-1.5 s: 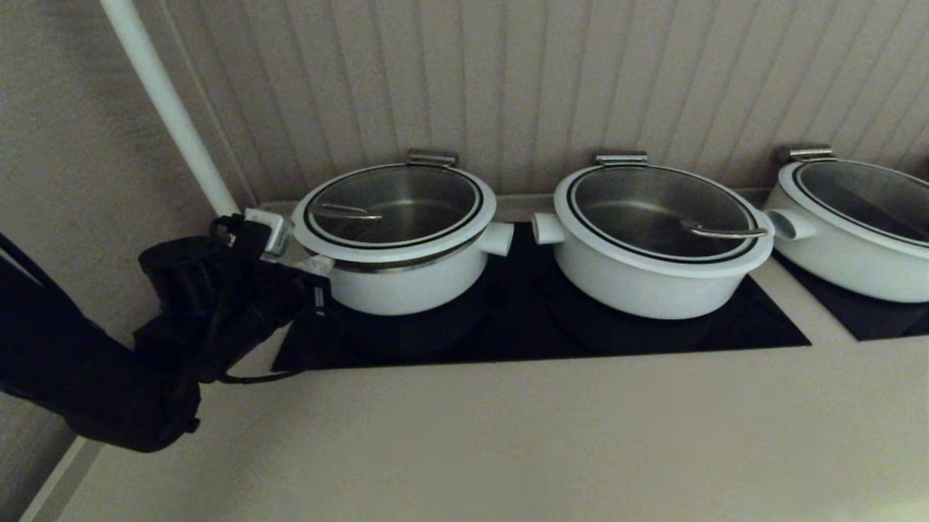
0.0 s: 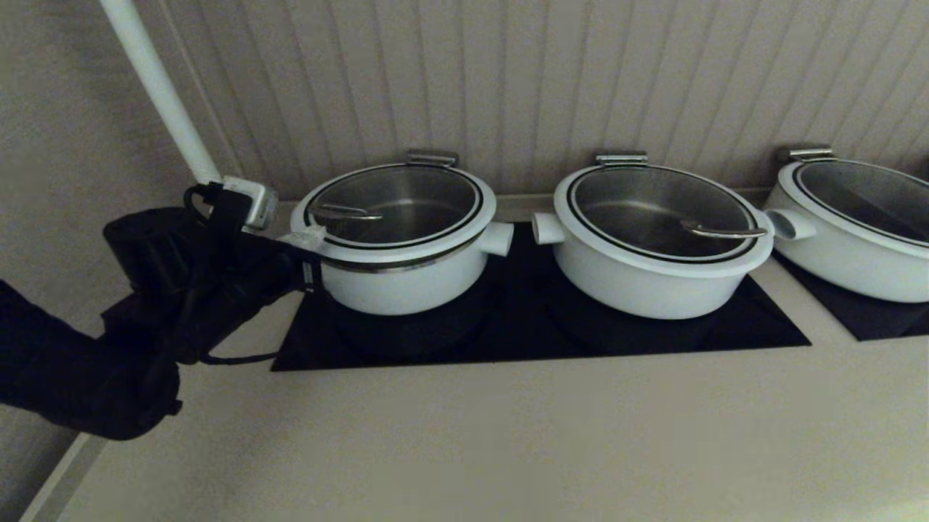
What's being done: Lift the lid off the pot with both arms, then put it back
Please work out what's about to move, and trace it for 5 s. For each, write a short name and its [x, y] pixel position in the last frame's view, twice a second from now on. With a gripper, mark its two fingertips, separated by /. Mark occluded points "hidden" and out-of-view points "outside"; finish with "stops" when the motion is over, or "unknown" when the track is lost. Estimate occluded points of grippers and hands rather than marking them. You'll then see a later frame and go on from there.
robot's left gripper: [322, 229]/[324, 230] [332, 239]/[334, 240] [339, 251]/[341, 251] [340, 255]/[342, 256] [333, 270]/[335, 270] [313, 273]/[315, 274] [287, 293]/[289, 294] [255, 307]/[258, 307] [225, 340]/[228, 340] [165, 361]/[168, 362] [77, 444]/[81, 444]

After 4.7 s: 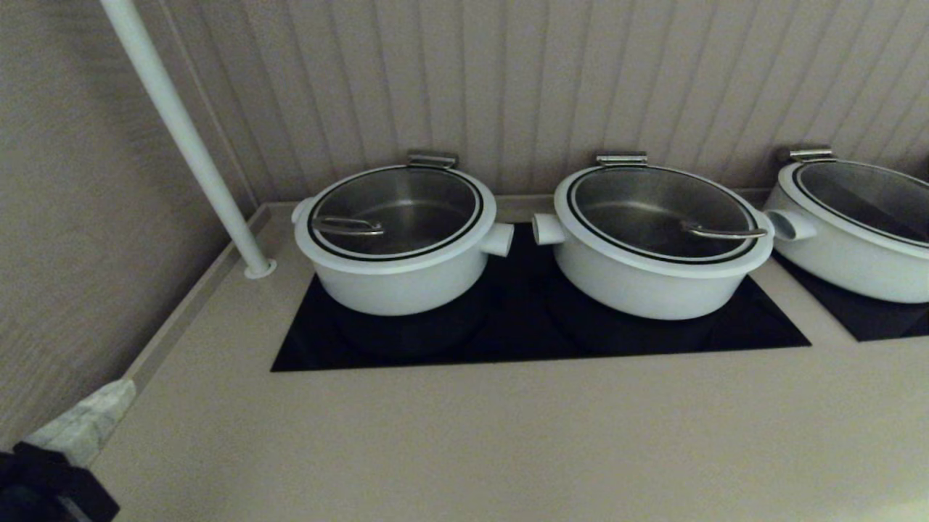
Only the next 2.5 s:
robot's left gripper: [126, 384]/[129, 385] [72, 508]/[76, 508] outside outside stops

